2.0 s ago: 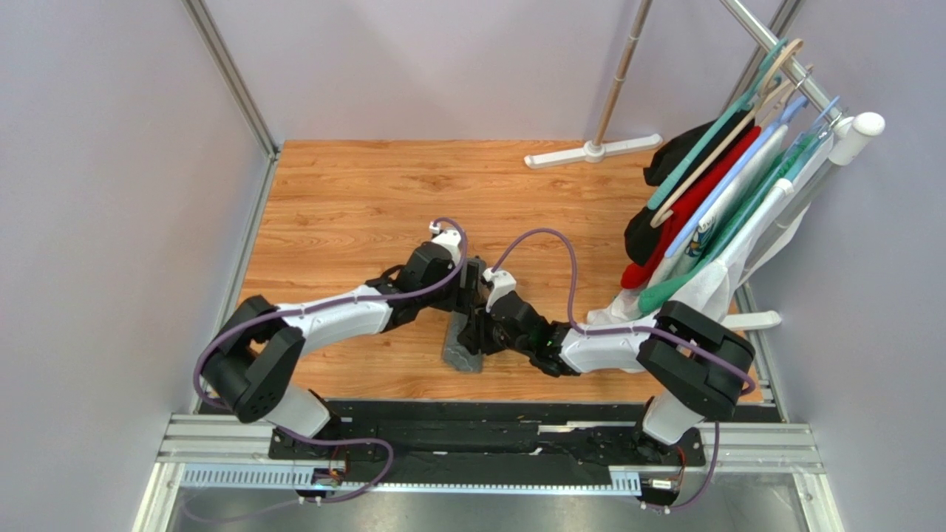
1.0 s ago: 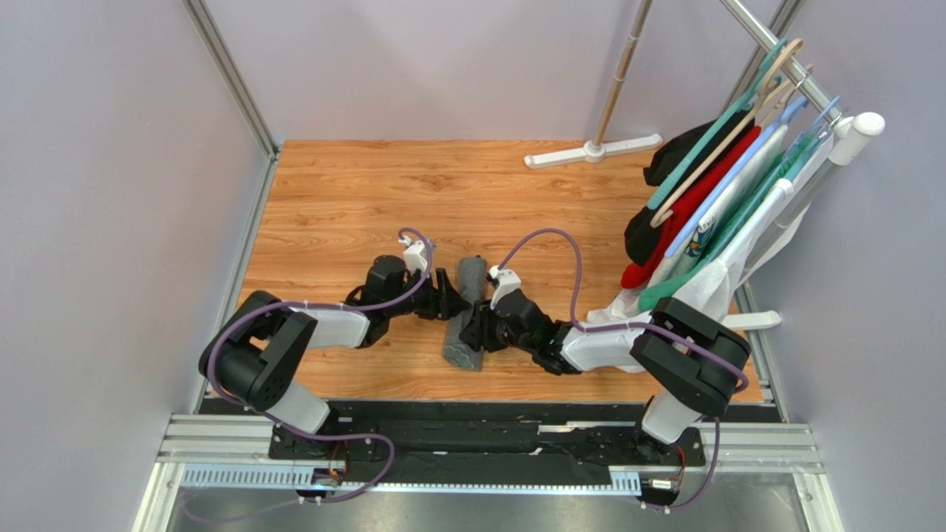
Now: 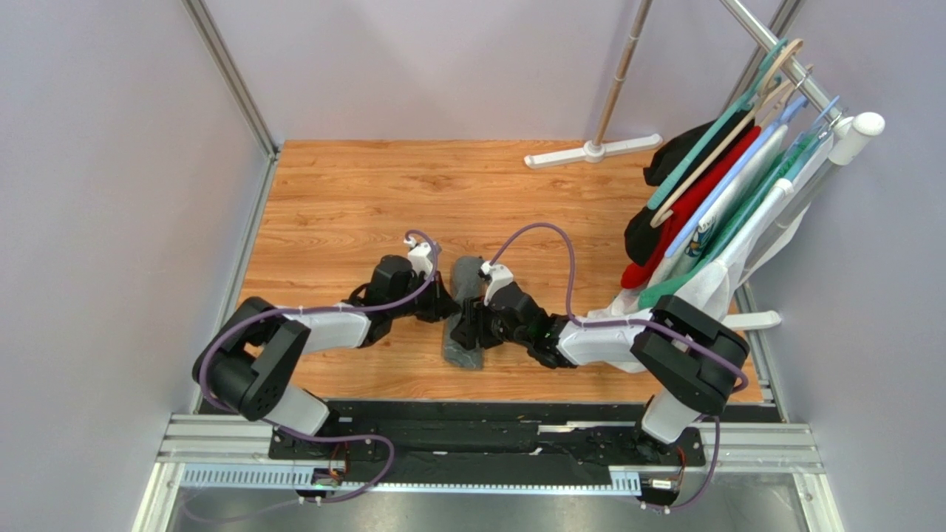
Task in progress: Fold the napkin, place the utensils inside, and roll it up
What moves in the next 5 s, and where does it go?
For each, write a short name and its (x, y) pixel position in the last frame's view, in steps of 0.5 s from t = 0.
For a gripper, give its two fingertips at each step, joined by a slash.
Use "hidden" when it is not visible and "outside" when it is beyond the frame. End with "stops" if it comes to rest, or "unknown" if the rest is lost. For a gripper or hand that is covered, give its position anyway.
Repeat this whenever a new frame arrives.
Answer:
robot's left gripper: (460, 307)/(460, 307) (455, 307)/(455, 307) (464, 308)/(464, 308) (470, 307)/(470, 307) (481, 310)/(481, 310) (466, 307)/(466, 307) (446, 309)/(446, 309) (448, 310)/(448, 310) (441, 317)/(441, 317) (444, 312)/(444, 312) (449, 305)/(449, 305)
robot's right gripper: (452, 334)/(472, 328) (462, 326)/(488, 318) (491, 330)/(500, 328) (488, 328)/(489, 328) (484, 326)/(485, 326) (484, 326)/(484, 326) (483, 325)/(483, 325) (471, 322)/(488, 318) (445, 334)/(473, 324) (448, 332)/(478, 323) (429, 346)/(459, 332)

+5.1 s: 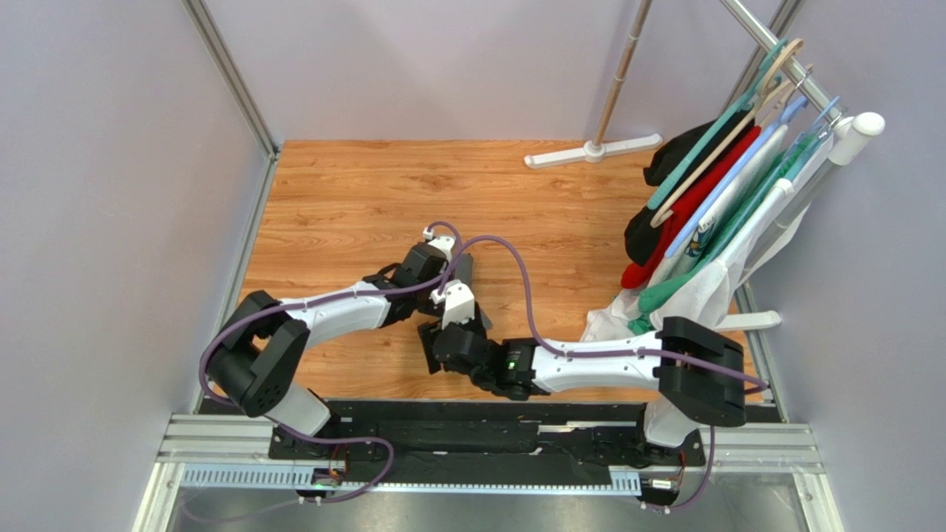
rolled grey napkin: (461, 307) (466, 306) (464, 306) (465, 307) (464, 304) (464, 304) (467, 304) (473, 301) (479, 298) stops
robot's left gripper: (450, 304)/(450, 304) (451, 304)/(451, 304) (452, 305)/(452, 305) (455, 306)/(455, 306) (446, 296)/(461, 298) (417, 272)/(445, 273) (417, 282)/(443, 282) (430, 284)/(453, 285) (449, 290)/(469, 291) (460, 291)/(478, 291) (475, 295)/(482, 295)
robot's right gripper: (427, 346)/(456, 332) (425, 338)/(453, 326) (430, 339)/(457, 329) (441, 354)/(461, 343) (458, 346)/(460, 345) (463, 344)/(465, 344) (475, 337)/(477, 337) (478, 331)/(480, 331) (483, 324)/(485, 325) stops

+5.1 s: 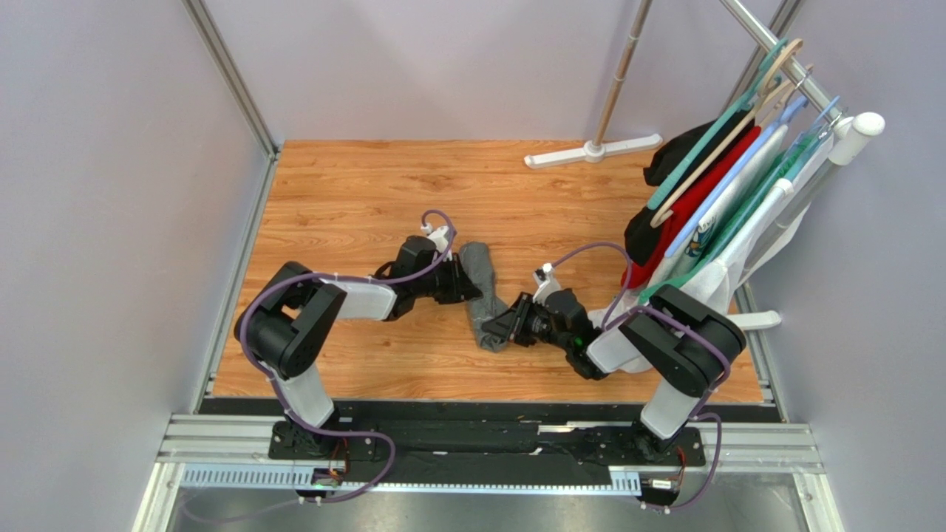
rolled grey napkin: (483, 297) (484, 295) (479, 292) (481, 291) (475, 290) (460, 288) stops
robot's left gripper: (480, 294)/(480, 294) (479, 290)/(479, 290) (470, 287)/(470, 287) (481, 285)/(481, 285) (476, 285)/(476, 285) (453, 283)/(453, 283) (455, 282)/(460, 287) (455, 284)/(470, 298) (458, 277)/(486, 299) (445, 270)/(478, 290) (430, 280)/(441, 282)
robot's right gripper: (484, 325)/(486, 326) (480, 320)/(501, 323) (504, 316)/(535, 318) (516, 317)/(549, 320) (518, 321)/(548, 323) (510, 324)/(540, 325) (511, 323)/(541, 325) (515, 321)/(545, 322) (519, 320)/(549, 322) (521, 322)/(552, 323) (517, 329)/(548, 330)

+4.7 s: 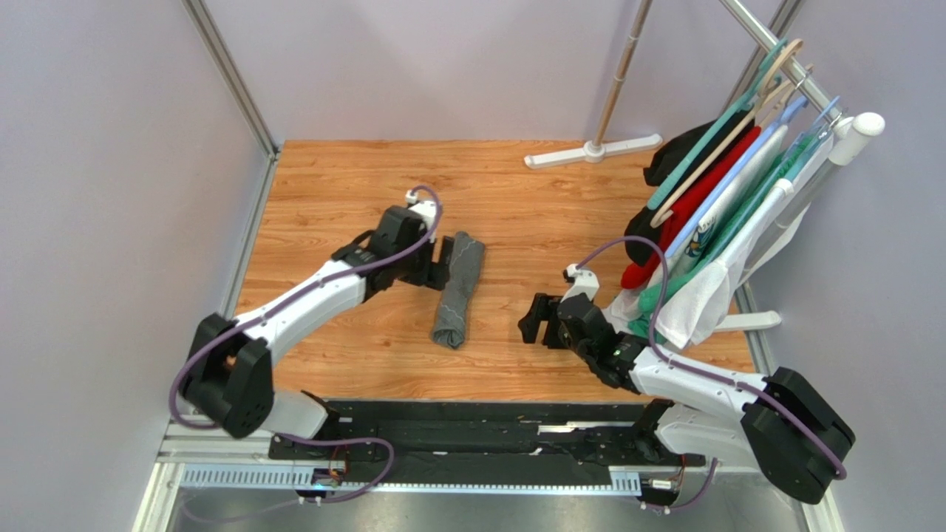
rolled grey napkin: (458, 290) (458, 290) (459, 290) (463, 291) (468, 294) (470, 294) (470, 294) (470, 294) (472, 294) (487, 297) (493, 295)
robot's left gripper: (418, 268)/(450, 278) (439, 278)/(447, 280) (448, 282)/(453, 282) (462, 287)/(467, 288) (476, 295)/(480, 296) (483, 296)/(489, 298) (453, 256)/(474, 262) (446, 289)/(463, 291) (453, 295)/(467, 296) (474, 304)/(487, 305) (478, 300)/(491, 301)
robot's right gripper: (520, 324)/(551, 325) (512, 328)/(543, 328) (504, 328)/(534, 327) (504, 329)/(534, 327) (504, 329)/(534, 328) (504, 328)/(534, 327) (503, 328)/(534, 327) (486, 317)/(514, 315) (480, 308)/(507, 306) (488, 304)/(516, 304) (502, 302)/(529, 303)

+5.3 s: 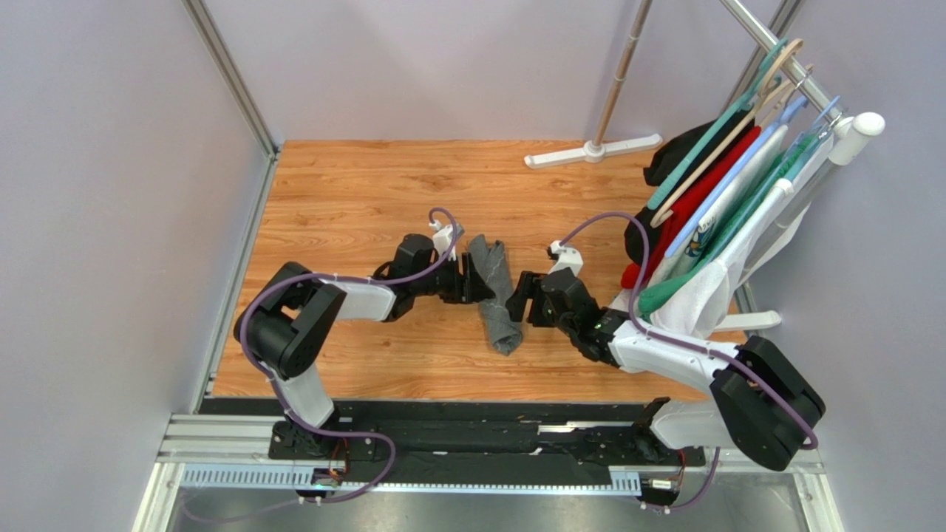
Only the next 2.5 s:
robot's left gripper: (482, 293)/(495, 294) (486, 294)/(499, 295) (461, 288)/(483, 291) (391, 257)/(420, 260) (333, 276)/(373, 283) (327, 284)/(368, 289)
robot's right gripper: (508, 304)/(536, 305) (510, 303)/(538, 305) (510, 301)/(539, 303) (507, 300)/(541, 294) (546, 291)/(585, 285) (559, 296)/(599, 291)

